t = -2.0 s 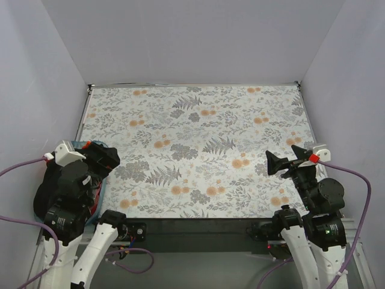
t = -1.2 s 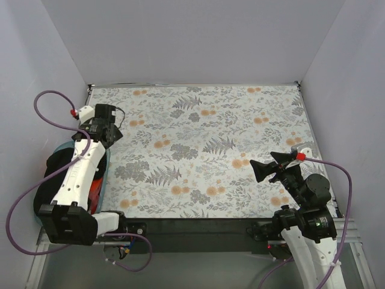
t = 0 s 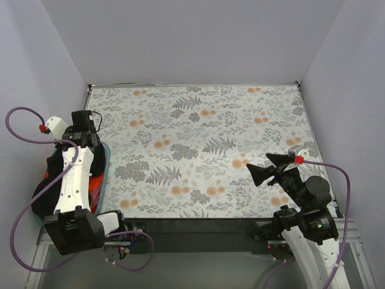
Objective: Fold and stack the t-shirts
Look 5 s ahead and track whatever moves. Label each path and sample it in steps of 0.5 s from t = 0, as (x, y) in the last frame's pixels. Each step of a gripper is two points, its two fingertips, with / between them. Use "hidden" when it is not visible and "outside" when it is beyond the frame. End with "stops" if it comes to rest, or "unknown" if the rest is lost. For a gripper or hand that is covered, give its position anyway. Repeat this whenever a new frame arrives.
black t-shirt: (67, 178) (111, 150) (226, 118) (244, 143) (244, 143) (244, 143) (244, 143) (244, 143) (239, 143) (234, 143) (227, 143)
robot's left gripper: (70, 155)/(71, 153) (119, 101)/(121, 100) (223, 94)/(225, 94) (154, 128)/(170, 124) (188, 172)/(207, 176) (195, 180)/(212, 186) (205, 188)/(217, 195) (207, 193)/(214, 198) (206, 193)/(207, 194) (162, 162)/(163, 162) (148, 158)/(150, 158)
robot's right gripper: (247, 163)/(265, 154) (247, 162)/(264, 154) (256, 156)/(277, 149) (251, 157)/(270, 150) (250, 160)/(269, 161) (276, 159)/(293, 167) (274, 156)/(291, 164) (271, 157)/(288, 165) (271, 157)/(288, 165) (274, 160)/(289, 168) (281, 158)/(286, 161)

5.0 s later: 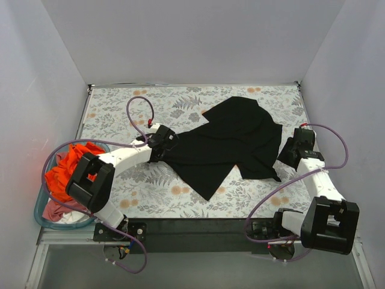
black t-shirt: (227, 143) (226, 143) (225, 142) (224, 142) (226, 142) (226, 142) (226, 142) (226, 142) (220, 135) (213, 124) (225, 129)
robot's left gripper: (148, 158)/(150, 158) (147, 156)/(149, 156) (146, 155)/(148, 155) (146, 155)/(148, 155) (147, 155)/(148, 155) (147, 155)/(149, 155) (147, 156)/(149, 156) (147, 156)/(149, 156) (147, 137)/(149, 137) (126, 72)/(128, 71) (85, 61)/(87, 60)
robot's right gripper: (281, 158)/(286, 161) (274, 154)/(280, 157) (273, 149)/(273, 149) (282, 134)/(293, 138) (265, 164)/(275, 169) (266, 170)/(276, 173) (266, 170)/(273, 173) (267, 170)/(267, 170) (273, 153)/(273, 153) (330, 80)/(330, 80) outside

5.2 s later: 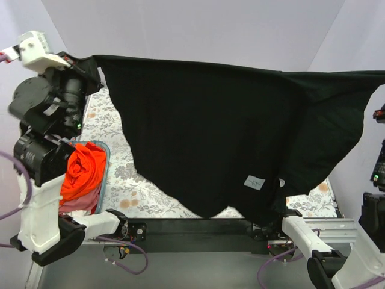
black t-shirt: (229, 131) (208, 159) (203, 158) (202, 154) (201, 151) (201, 156) (200, 157) (199, 160) stops
robot's left gripper: (93, 56)/(95, 55) (139, 101)/(141, 101) (143, 112)/(145, 112) (142, 104)/(143, 104) (140, 99)/(142, 99) (140, 107)/(141, 107) (136, 104)/(138, 104) (135, 116)/(137, 116) (135, 125)/(137, 125) (131, 126)/(138, 125) (133, 114)/(141, 112)
robot's right gripper: outside (298, 86)/(298, 86) (274, 101)/(274, 101) (277, 95)/(277, 95) (273, 94)/(273, 94) (269, 109)/(269, 109) (269, 121)/(269, 121) (268, 134)/(268, 134) (265, 148)/(265, 148) (259, 147)/(264, 149) (263, 128)/(269, 133)

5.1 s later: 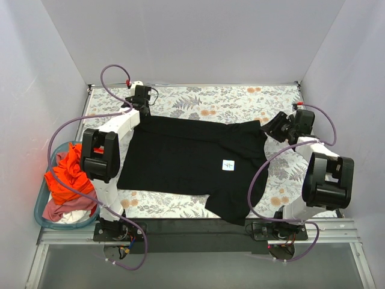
robot's left gripper: (134, 116)/(142, 114) (136, 119)/(143, 116) (139, 122)/(145, 120) (139, 122)/(144, 120) (138, 122)/(145, 119) (134, 123)/(146, 118) (136, 131)/(151, 126) (130, 152)/(145, 147) stops
robot's right gripper: (261, 127)/(268, 132) (259, 117)/(264, 123) (256, 120)/(259, 124) (262, 123)/(262, 123) (265, 121)/(265, 121) (268, 113)/(272, 116) (234, 130)/(237, 129) (221, 145)/(224, 144) (230, 137)/(232, 135) (230, 140)/(233, 138) (231, 139)/(231, 139)

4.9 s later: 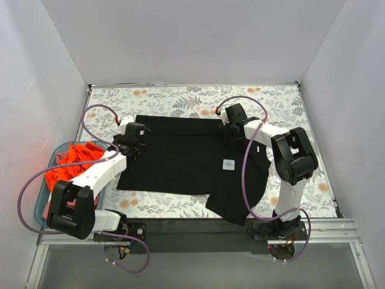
robot's left gripper: (129, 150)/(144, 145) (129, 151)/(144, 146) (130, 152)/(145, 147) (131, 150)/(146, 145) (136, 128)/(148, 122) (137, 127)/(149, 122) (137, 127)/(148, 122) (138, 124)/(150, 118) (136, 122)/(149, 115) (170, 135)/(185, 130) (202, 140)/(215, 137)
robot's right gripper: (230, 140)/(232, 139) (230, 141)/(230, 141) (223, 143)/(223, 143) (222, 142)/(227, 141) (262, 123)/(267, 127) (260, 124)/(263, 127) (263, 124)/(263, 124) (265, 119)/(266, 120) (270, 109)/(272, 111) (256, 136)/(258, 138) (257, 144)/(260, 146)

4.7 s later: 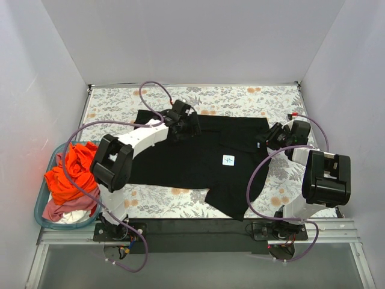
robot's left gripper: (186, 138)/(201, 134) (208, 142)/(219, 139) (215, 141)/(225, 139) (220, 142)/(225, 140) (222, 142)/(223, 141) (220, 141)/(221, 141) (207, 137)/(216, 134) (155, 115)/(164, 110) (143, 122)/(152, 117) (133, 129)/(143, 121) (128, 126)/(135, 120)
robot's right gripper: (257, 137)/(259, 139) (257, 146)/(259, 148) (256, 148)/(256, 148) (255, 148)/(255, 148) (255, 145)/(255, 145) (250, 151)/(250, 151) (252, 147)/(256, 150) (258, 127)/(262, 129) (260, 126)/(263, 128) (263, 116)/(266, 118) (262, 124)/(265, 127)

